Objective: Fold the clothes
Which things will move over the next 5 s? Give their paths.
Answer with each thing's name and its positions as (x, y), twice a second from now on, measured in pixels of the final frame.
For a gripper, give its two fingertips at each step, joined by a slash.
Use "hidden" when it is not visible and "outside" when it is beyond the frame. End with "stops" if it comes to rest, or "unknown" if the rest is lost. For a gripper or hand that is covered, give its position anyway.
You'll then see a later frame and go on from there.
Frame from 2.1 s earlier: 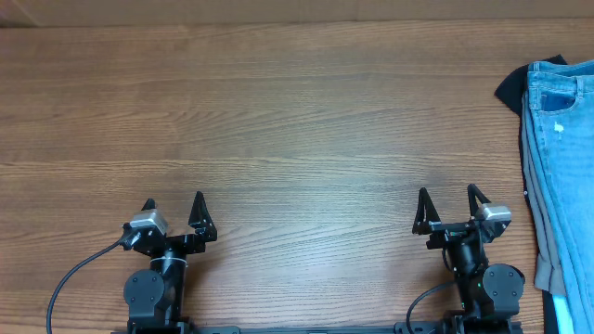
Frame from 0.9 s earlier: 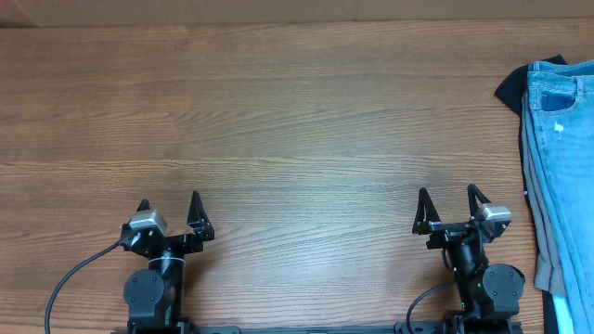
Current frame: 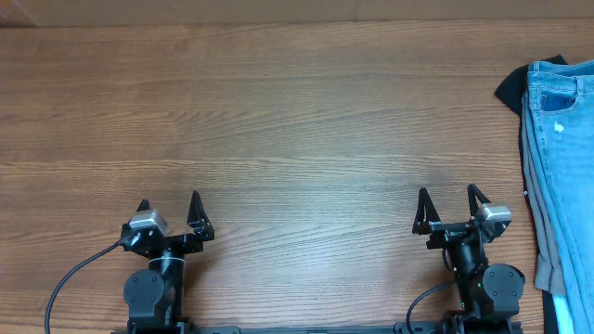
robot's right gripper: (423, 190)/(469, 186) (424, 189)/(470, 185) (381, 236)/(414, 194) (384, 243)/(417, 196) (431, 123)/(490, 106) (491, 79)/(544, 82) (505, 102)/(553, 104) (514, 110)/(555, 111) (525, 113)/(554, 116) (532, 113)/(546, 115) (533, 108)/(546, 110)

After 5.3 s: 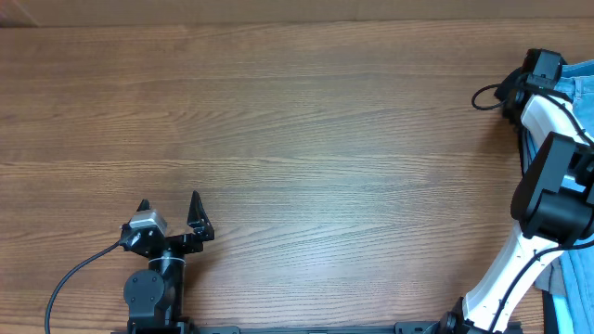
blue jeans: (570, 184) (571, 184) (577, 185) (574, 183) (510, 168) (407, 164) (311, 182) (286, 186) stops
robot's right gripper: (537, 111)/(539, 112) (538, 110)/(540, 111) outside outside outside (256, 59)/(256, 59) (147, 121)/(181, 110) (285, 58)/(329, 65) (428, 80)/(471, 103) (464, 93)/(505, 120) (464, 95)/(505, 122)

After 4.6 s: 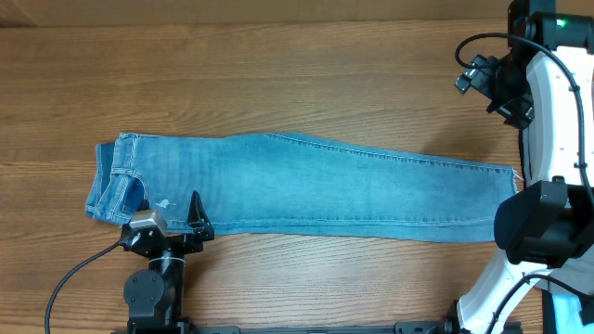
blue jeans: (286, 186) (286, 186) (286, 186) (286, 186) (286, 186) (286, 186) (286, 186) (286, 186) (286, 186) (284, 186) (271, 183)
robot's left gripper: (148, 201)/(194, 193) (148, 201)/(194, 193) (148, 201)/(194, 193) (148, 201)/(194, 193) (182, 185)/(219, 195) (167, 171)/(214, 171) (147, 139)/(195, 134) (106, 171)/(149, 157) (102, 185)/(140, 168) (98, 178)/(137, 166) (107, 170)/(128, 163)

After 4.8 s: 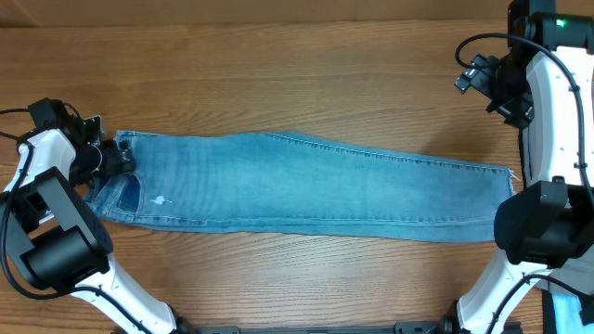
blue jeans: (282, 185) (255, 181) (234, 177) stops
robot's left gripper: (99, 174)/(134, 164) (98, 173)/(115, 166) (53, 196)/(81, 182) (41, 176)/(85, 160) (35, 147)/(80, 125) (135, 143)/(167, 113) (212, 148)/(252, 136) (246, 150)/(286, 144) (264, 145)/(304, 143) (271, 142)/(312, 142) (274, 145)/(314, 146)
robot's right gripper: (464, 94)/(505, 121) (464, 94)/(505, 121) (464, 94)/(505, 121) (465, 87)/(505, 114) (456, 73)/(493, 102) (473, 97)/(515, 122) (458, 116)/(497, 135) (455, 135)/(485, 157) (441, 147)/(467, 169) (433, 165)/(444, 174) (440, 172)/(440, 172)

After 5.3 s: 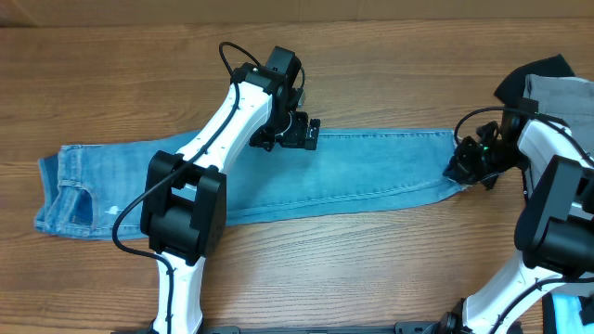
blue jeans: (239, 177) (269, 175) (257, 177) (244, 178) (236, 179) stops
robot's left gripper: (274, 145)/(314, 147) (273, 145)/(314, 146) (273, 145)/(313, 147) (270, 146)/(311, 148) (254, 143)/(295, 139) stops
robot's right gripper: (447, 174)/(447, 174) (478, 157)/(479, 158) (420, 153)/(420, 153) (380, 161)/(380, 161) (345, 179)/(345, 179) (329, 178)/(357, 188) (409, 144)/(446, 164) (399, 158)/(432, 173) (383, 168)/(410, 181) (386, 184)/(394, 188) (392, 183)/(392, 183)

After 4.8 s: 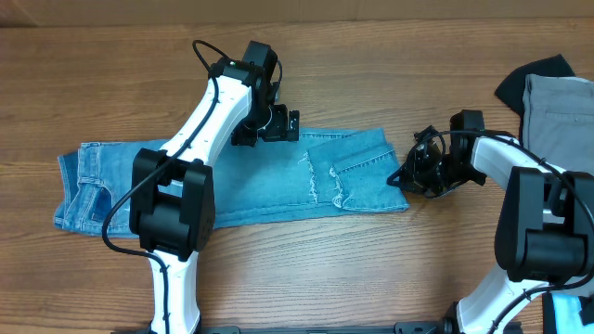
blue jeans: (227, 180) (241, 179) (270, 176) (271, 175) (257, 176) stops
robot's left gripper: (254, 143)/(295, 139) (254, 143)/(294, 139) (255, 140)/(295, 137) (257, 139)/(297, 137) (244, 134)/(284, 130) (225, 131)/(266, 125) (224, 131)/(265, 125) (244, 136)/(277, 132) (320, 148)/(320, 148) (333, 168)/(334, 168) (322, 188)/(322, 188)
robot's right gripper: (389, 182)/(390, 183) (411, 185)/(411, 185) (453, 172)/(453, 172) (416, 160)/(416, 160) (368, 157)/(368, 157) (331, 171)/(331, 171) (301, 174)/(340, 180) (360, 157)/(367, 159) (399, 148)/(399, 148) (389, 158)/(389, 158) (375, 178)/(375, 178)

